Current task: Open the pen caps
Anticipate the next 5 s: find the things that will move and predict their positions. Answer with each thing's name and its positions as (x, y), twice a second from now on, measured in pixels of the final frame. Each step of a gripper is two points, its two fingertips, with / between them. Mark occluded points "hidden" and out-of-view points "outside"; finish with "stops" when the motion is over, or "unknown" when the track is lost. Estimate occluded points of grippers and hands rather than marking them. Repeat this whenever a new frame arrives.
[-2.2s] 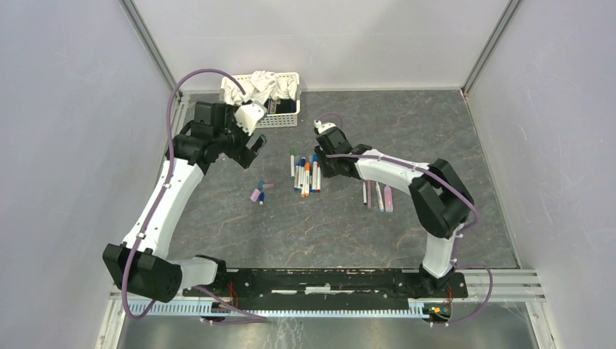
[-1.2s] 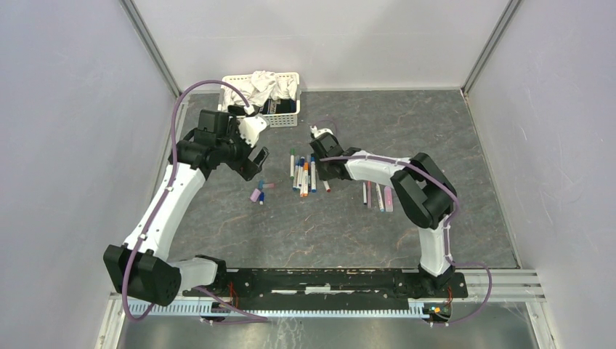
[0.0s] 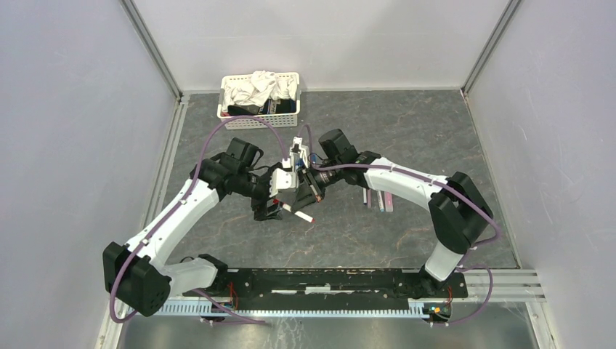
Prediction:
white marker with red ends: (295, 211) (295, 214) (296, 213) (299, 210) (331, 200) (355, 196) (377, 194) stops
red cap: (280, 203) (279, 209) (281, 211) (285, 206) hidden hidden hidden hidden (260, 175) stops
translucent pink cap: hidden hidden hidden hidden (269, 185) (269, 186) (269, 186) (279, 201) (302, 221) (321, 235) (337, 244)
robot's left gripper: (283, 193)/(283, 217) (281, 210)/(280, 215) (281, 214)/(280, 215) (281, 208)/(281, 209) (262, 179)/(262, 180) (262, 172)/(262, 173) (259, 169)/(265, 179) (262, 156)/(271, 173) (258, 135)/(271, 153) (255, 145)/(269, 162) (254, 149)/(267, 166)
robot's right gripper: (293, 209)/(293, 209) (292, 212)/(292, 212) (285, 215)/(287, 212) (290, 213)/(290, 213) (321, 204)/(322, 203) (370, 186)/(371, 186) (375, 185)/(377, 185) (373, 185)/(379, 185) (345, 165)/(352, 163) (317, 179)/(325, 175) (313, 176)/(320, 174)

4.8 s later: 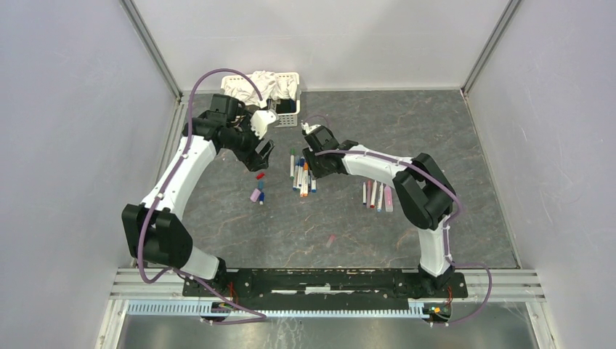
white marker with blue ends: (314, 174) (317, 173) (316, 182) (312, 199) (306, 214) (304, 214) (305, 213) (307, 208) (334, 203) (354, 187) (364, 186)
blue cap: hidden hidden hidden (297, 187) (289, 204) hidden hidden (292, 201) hidden hidden hidden
translucent pink cap: (330, 240) (346, 248) (356, 251) (362, 254) stops
robot's left gripper: (255, 148)/(268, 166) (254, 149)/(267, 166) (265, 170)/(272, 191) (282, 187)/(279, 213) (288, 195)/(283, 215) (289, 205)/(287, 211) (288, 209)/(286, 213) (284, 197)/(282, 201) (266, 180)/(265, 184) (268, 185)/(269, 188) (268, 185)/(269, 190)
robot's right gripper: (313, 175)/(321, 171) (317, 175)/(320, 174) (327, 169)/(328, 168) (317, 210)/(317, 210) (310, 217)/(310, 217) (306, 215)/(306, 215) (296, 214)/(297, 212) (300, 207)/(300, 207) (327, 205)/(327, 205) (350, 179)/(350, 179) (356, 179)/(356, 179)

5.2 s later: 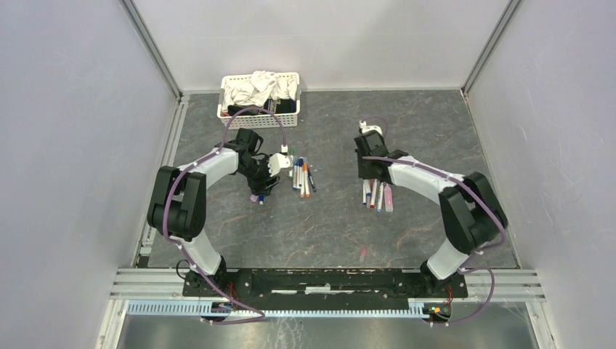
white marker with blue ends: (369, 186) (381, 189) (380, 191) stops
thin dark blue pen: (311, 177) (311, 177) (311, 177) (311, 177) (311, 177) (314, 178) (320, 178) (327, 181) (306, 196) (303, 202) (303, 204)
clear bluish cap: (309, 167) (309, 167) (309, 167) (309, 167) (309, 167) hidden hidden hidden (292, 193) hidden hidden
robot's left gripper: (267, 181)/(270, 194) (268, 155)/(276, 176) (266, 149)/(276, 170) (263, 145)/(275, 165) (235, 125)/(256, 142) (238, 135)/(257, 152) (241, 139)/(260, 155) (250, 145)/(265, 164) (281, 170)/(280, 198) (284, 188)/(282, 200) (282, 201)/(281, 203)
robot's right gripper: (366, 172)/(366, 172) (380, 179)/(381, 179) (378, 180)/(383, 180) (374, 178)/(379, 178) (313, 164)/(318, 162) (312, 174)/(314, 173) (320, 178)/(323, 176) (333, 176)/(333, 176) (306, 195)/(306, 195) (303, 203)/(303, 203) (297, 209)/(298, 207)

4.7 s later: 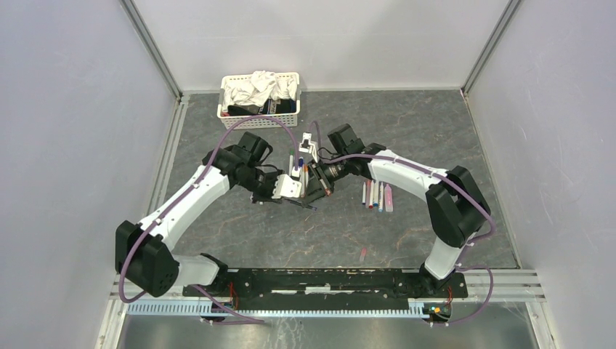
thin dark blue pen: (303, 203) (302, 205) (303, 204) (325, 201) (353, 193) (376, 194) (384, 197) stops
robot's left gripper: (282, 199)/(282, 201) (282, 202)/(282, 204) (280, 200)/(280, 202) (266, 186)/(265, 187) (271, 200)/(271, 201) (270, 195)/(270, 202) (275, 171)/(276, 192) (272, 153)/(278, 178) (255, 126)/(271, 151) (256, 142)/(271, 165) (257, 148)/(271, 171)
robot's right gripper: (302, 204)/(302, 204) (290, 213)/(291, 212) (290, 211)/(290, 211) (317, 211)/(317, 211) (350, 187)/(351, 186) (373, 178)/(374, 178) (384, 187)/(386, 187) (383, 189)/(386, 188) (335, 165)/(343, 163) (307, 175)/(315, 172) (310, 177)/(315, 175)

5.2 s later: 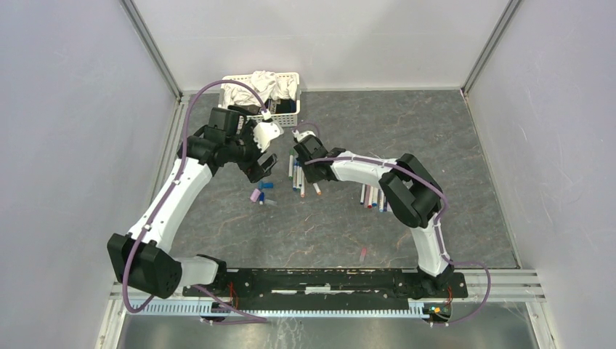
white marker with orange ends: (313, 179) (327, 188) (306, 204) (301, 207) (298, 210) (299, 208) (336, 206) (361, 188) (381, 189) stops
orange cap: hidden (319, 177) (295, 196) hidden hidden hidden hidden hidden (273, 198) stops
robot's left gripper: (257, 150)/(271, 172) (265, 160)/(272, 183) (280, 184)/(277, 209) (286, 200)/(282, 215) (284, 208)/(283, 210) (283, 203)/(282, 206) (261, 184)/(261, 186) (267, 185)/(268, 188) (267, 180)/(269, 191) (264, 151)/(271, 172) (261, 147)/(271, 169)
robot's right gripper: (312, 177)/(315, 176) (329, 183)/(329, 183) (302, 207)/(302, 207) (292, 208)/(292, 208) (287, 212)/(289, 210) (291, 210)/(291, 210) (329, 209)/(329, 209) (356, 181)/(356, 181) (378, 182)/(378, 182) (381, 186)/(386, 185) (374, 180)/(380, 179)

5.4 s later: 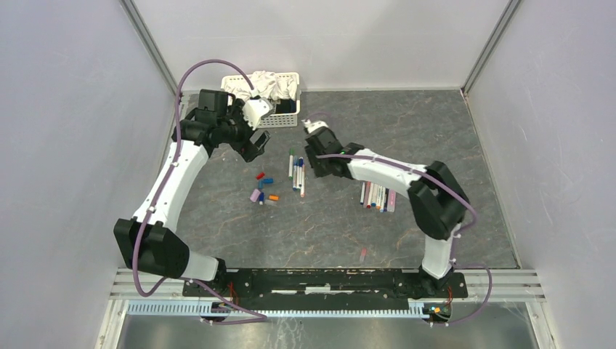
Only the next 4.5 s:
robot's left gripper: (247, 129)/(263, 150) (246, 132)/(263, 153) (248, 135)/(264, 156) (249, 139)/(264, 159) (249, 140)/(264, 160) stops
robot's right gripper: (316, 170)/(324, 167) (305, 175)/(312, 172) (304, 176)/(310, 173) (303, 175)/(309, 173) (300, 174)/(306, 172) (300, 175)/(305, 173) (300, 174)/(305, 173) (302, 173)/(306, 172) (317, 179)/(321, 178) (312, 179)/(320, 176)

